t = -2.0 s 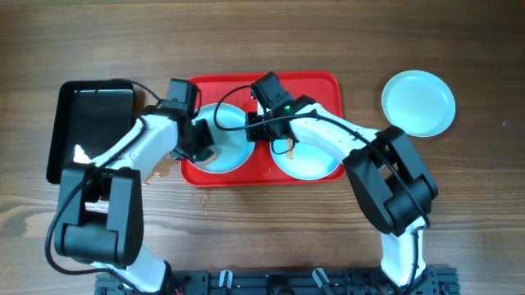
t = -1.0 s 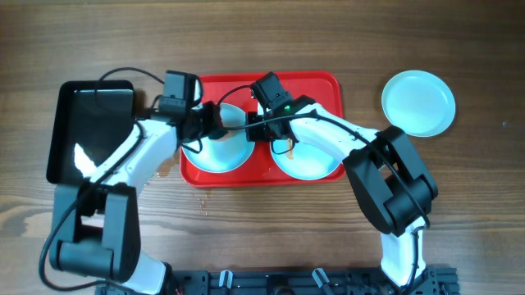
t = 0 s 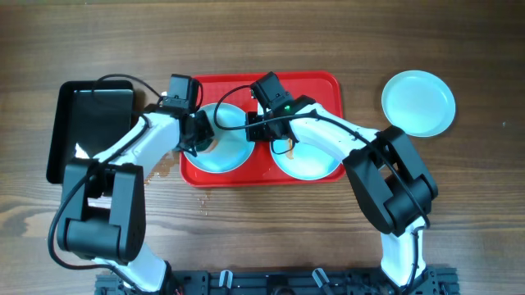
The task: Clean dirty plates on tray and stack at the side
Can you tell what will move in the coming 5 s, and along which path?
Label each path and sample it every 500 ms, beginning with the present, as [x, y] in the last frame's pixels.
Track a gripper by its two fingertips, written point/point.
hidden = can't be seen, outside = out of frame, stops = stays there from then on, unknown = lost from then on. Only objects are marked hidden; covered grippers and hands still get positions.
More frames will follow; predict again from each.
green and orange sponge: [206, 143] [212, 158] [221, 151] [212, 143] [205, 155] [214, 162] [203, 153] [211, 132] [229, 137] [239, 140] [221, 139]
robot's left gripper: [199, 135]/[200, 135] [214, 156]/[214, 156] [221, 138]/[221, 138] [205, 131]/[205, 131] [205, 151]/[205, 151] [217, 157]/[217, 157] [194, 145]/[194, 145] [211, 120]/[211, 120] [229, 127]/[229, 127] [240, 130]/[240, 130] [215, 129]/[215, 129]

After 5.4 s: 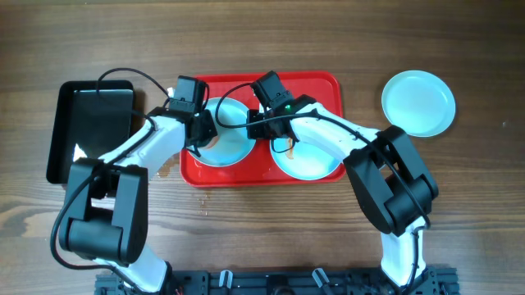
light blue plate: [221, 132] [221, 133] [221, 134] [221, 134] [221, 134] [221, 135] [221, 135] [221, 135] [220, 135] [233, 124] [251, 111]
green and orange sponge: [208, 138] [216, 138] [223, 143] [209, 147] [207, 150] [217, 153] [227, 155] [212, 157] [206, 159] [205, 164] [206, 170]
robot's left gripper: [200, 130]/[200, 130] [216, 125]/[216, 125] [224, 132]/[224, 132] [204, 138]/[204, 138] [194, 140]/[194, 140] [217, 136]/[217, 136] [229, 145]/[229, 145] [206, 149]/[206, 149] [199, 150]/[199, 150] [200, 161]/[200, 161] [200, 170]/[200, 170]
robot's right gripper: [254, 131]/[254, 131] [254, 131]/[254, 131] [254, 131]/[254, 131] [254, 131]/[254, 131] [253, 131]/[253, 131] [253, 131]/[253, 131] [253, 131]/[253, 131] [253, 131]/[253, 131] [253, 131]/[253, 131] [253, 131]/[253, 131] [271, 88]/[271, 88]

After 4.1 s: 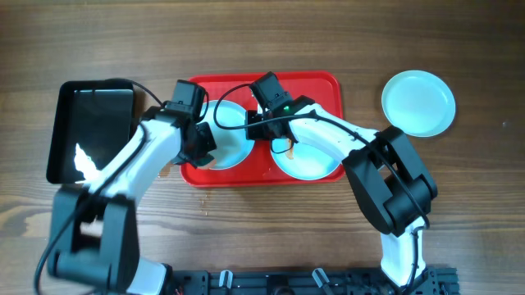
light blue plate: [220, 134] [237, 121] [254, 109] [268, 103] [265, 100] [269, 95] [269, 85] [249, 91] [243, 96] [236, 100] [237, 103]
green and orange sponge: [205, 160] [205, 165] [206, 171] [206, 175] [207, 175] [205, 176] stops
robot's left gripper: [201, 149]/[201, 149] [199, 165]/[199, 165] [201, 168]/[201, 168] [204, 163]/[204, 163] [204, 163]/[204, 163] [201, 164]/[202, 164] stops
robot's right gripper: [253, 131]/[253, 131] [256, 133]/[256, 133] [277, 85]/[278, 85] [309, 93]/[309, 93] [289, 97]/[289, 96] [293, 91]/[293, 91] [295, 71]/[295, 71] [272, 78]/[272, 77] [265, 82]/[265, 82] [257, 90]/[257, 89] [258, 91]/[259, 91]

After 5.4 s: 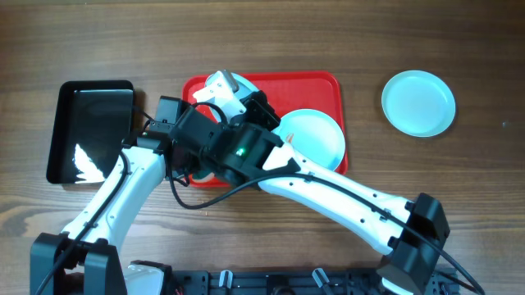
light blue plate: [238, 105] [302, 65] [413, 53] [423, 83] [420, 95] [415, 100] stops
robot's right gripper: [262, 93]/[262, 93] [347, 59]/[347, 59] [466, 81]/[466, 81] [451, 107]/[451, 107] [449, 117]/[449, 118] [439, 110]/[456, 126] [444, 91]/[458, 105] [348, 104]/[369, 111] [333, 136]/[346, 140] [337, 141]/[348, 144] [340, 140]/[350, 143]

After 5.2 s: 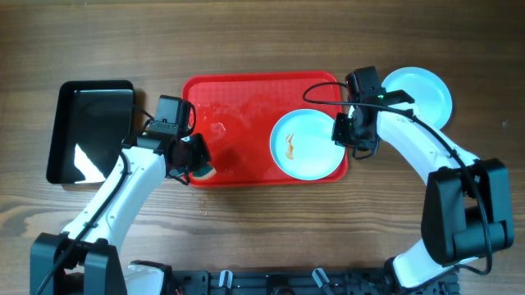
light blue plate with orange smear: [307, 144] [307, 144] [307, 144] [298, 143] [275, 142] [258, 141] [258, 141] [258, 141] [258, 141] [257, 139] [250, 140]
green and orange sponge: [203, 171] [203, 171] [203, 171] [203, 171] [203, 171] [203, 171] [204, 170] [204, 170] [204, 170] [208, 160] [220, 152]
robot's left gripper: [200, 158]/[200, 158] [200, 158]/[200, 158] [200, 158]/[200, 158] [200, 158]/[200, 158] [200, 158]/[200, 158] [200, 158]/[200, 158] [200, 157]/[200, 157] [200, 157]/[200, 157] [200, 157]/[200, 157] [201, 154]/[201, 154] [215, 138]/[215, 138]
robot's right gripper: [340, 141]/[349, 143] [341, 142]/[348, 144] [338, 146]/[346, 147] [332, 146]/[336, 147] [304, 143]/[312, 145] [278, 152]/[290, 153] [303, 121]/[319, 124] [282, 137]/[300, 142] [287, 147]/[302, 152] [290, 147]/[294, 148] [286, 145]/[287, 145]

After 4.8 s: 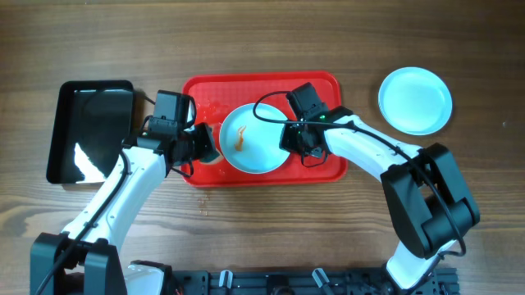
light blue plate with orange smear: [256, 138] [240, 143] stops
green and orange sponge: [211, 155] [235, 147] [232, 152] [231, 150] [231, 149] [230, 149] [228, 151] [226, 153] [237, 145] [250, 143] [227, 141]
robot's left gripper: [208, 143]/[208, 142] [233, 132]/[233, 132] [231, 140]/[237, 139] [223, 142]/[245, 137] [230, 142]/[230, 142] [245, 139]/[245, 139] [249, 149]/[250, 149] [218, 143]/[218, 143] [237, 132]/[237, 132] [250, 133]/[250, 133] [223, 131]/[223, 131]
robot's right gripper: [290, 146]/[290, 147] [275, 149]/[275, 149] stops

